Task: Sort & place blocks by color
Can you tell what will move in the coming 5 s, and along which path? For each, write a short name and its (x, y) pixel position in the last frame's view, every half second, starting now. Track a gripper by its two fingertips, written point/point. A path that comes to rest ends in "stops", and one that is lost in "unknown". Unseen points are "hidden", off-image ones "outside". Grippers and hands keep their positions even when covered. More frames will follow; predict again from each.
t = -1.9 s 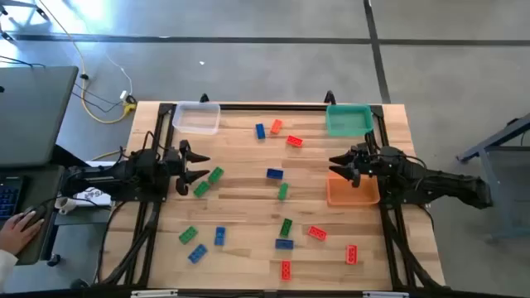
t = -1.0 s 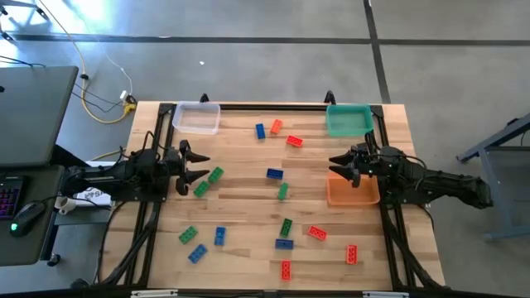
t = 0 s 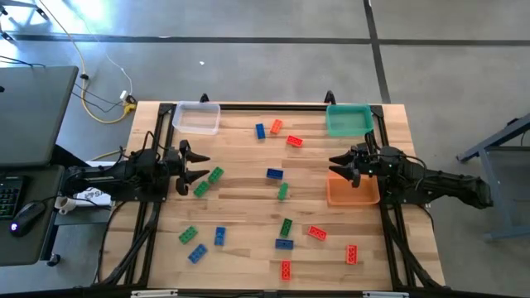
robot's left gripper: (211, 160)/(210, 172) (211, 160)/(210, 172) (211, 160)/(210, 169) (205, 145)/(203, 150) (195, 123)/(196, 130) (205, 116)/(211, 126) (203, 146)/(211, 154) (209, 168)/(218, 175) (209, 169)/(218, 177) (210, 169)/(219, 177) (214, 174)/(220, 180)

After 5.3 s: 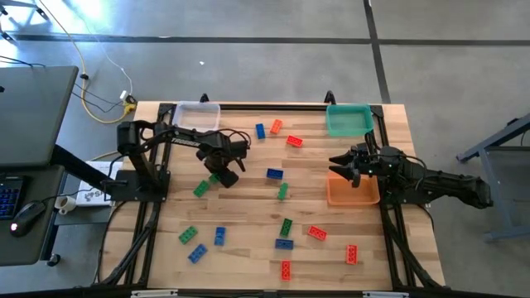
green toy brick: (216, 175) (227, 165) hidden hidden (201, 118) (203, 122) (204, 123) (204, 123) (204, 123) hidden hidden
robot's left gripper: (216, 175)/(219, 179) (226, 159)/(230, 162) (212, 114)/(217, 117) (196, 105)/(201, 108) (199, 116)/(203, 119) (199, 118)/(204, 122) (198, 117)/(206, 122) (207, 106)/(216, 111) (222, 120)/(230, 125) (228, 142)/(235, 149) (227, 138)/(235, 146)
robot's right gripper: (328, 167)/(328, 160) (328, 167)/(328, 160) (328, 167)/(328, 160) (328, 167)/(328, 160) (328, 167)/(328, 160) (328, 167)/(328, 160) (328, 167)/(328, 160) (328, 167)/(328, 160) (328, 164)/(329, 157) (329, 159)/(330, 153) (332, 145)/(333, 136)

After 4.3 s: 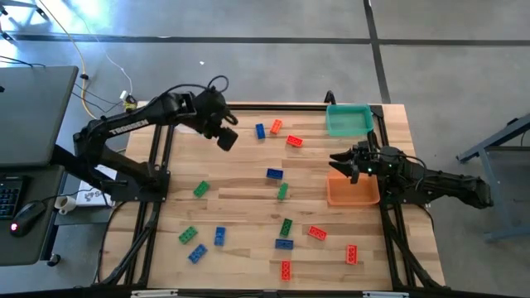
robot's left gripper: (226, 135)/(234, 141) (228, 144)/(236, 151) (223, 125)/(230, 133) (216, 112)/(223, 120) (212, 105)/(219, 113) stops
robot's right gripper: (328, 162)/(329, 156) (334, 151)/(334, 144) (317, 141)/(321, 131) (300, 139)/(306, 130) (292, 137)/(298, 129) (288, 138)/(294, 130) (291, 143)/(297, 135) (293, 148)/(298, 140) (298, 148)/(301, 144) (307, 131)/(311, 127) (337, 120)/(342, 117)

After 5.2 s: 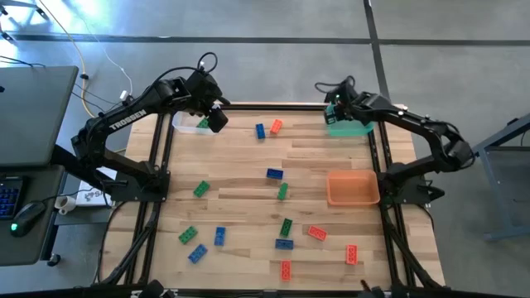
robot's left gripper: (214, 105)/(221, 114) (214, 106)/(221, 114) (214, 107)/(222, 114) (214, 107)/(222, 114) (204, 114)/(216, 121) (206, 138)/(217, 146) (204, 164)/(217, 171) (203, 190)/(217, 196) (204, 212)/(219, 215) (213, 229)/(228, 231) (216, 234)/(230, 235)
robot's right gripper: (339, 111)/(345, 109) (346, 118)/(351, 117) (343, 121)/(349, 120) (341, 120)/(351, 118) (333, 109)/(343, 106) (323, 117)/(333, 114) (322, 129)/(332, 123) (317, 137)/(326, 129) (313, 142)/(320, 133) stops

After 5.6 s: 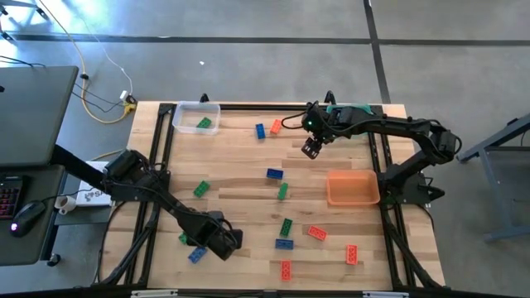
blue toy brick: hidden hidden hidden (239, 218) (244, 179) (242, 157) (237, 144) (238, 152) (239, 162) (241, 174) (244, 180)
robot's left gripper: (215, 241)/(229, 242) (216, 241)/(225, 242) (221, 240)/(227, 241) (235, 222)/(239, 224) (243, 181)/(246, 184) (242, 154)/(244, 157) (236, 150)/(236, 151) (237, 158)/(236, 159) (237, 168)/(235, 168) (237, 180)/(236, 180) (243, 186)/(241, 186)
robot's right gripper: (309, 144)/(316, 135) (308, 143)/(315, 134) (306, 143)/(313, 134) (294, 151)/(298, 142) (289, 149)/(291, 139) (276, 136)/(279, 125) (266, 142)/(265, 129) (259, 140)/(258, 125) (259, 150)/(255, 136) (258, 172)/(252, 158) (258, 183)/(251, 170)

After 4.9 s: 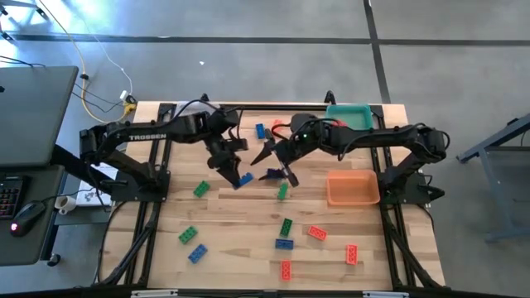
blue toy brick: (243, 180) (248, 180) (249, 178) (250, 175) (255, 165) (269, 158) (287, 160) hidden hidden (355, 185) (354, 190)
robot's left gripper: (241, 186)/(239, 187) (246, 187)/(244, 187) (250, 184)/(248, 185) (254, 180)/(251, 182) (258, 164)/(255, 167) (257, 139)/(255, 142) (254, 126)/(252, 130) (254, 121)/(253, 126) stops
robot's right gripper: (258, 180)/(251, 167) (257, 184)/(250, 170) (254, 179)/(251, 173) (253, 174)/(251, 170) (257, 168)/(256, 164) (270, 159)/(270, 155) (295, 163)/(296, 159) (328, 172)/(330, 168) (343, 174)/(346, 171) (351, 187)/(353, 184) (352, 191)/(355, 186)

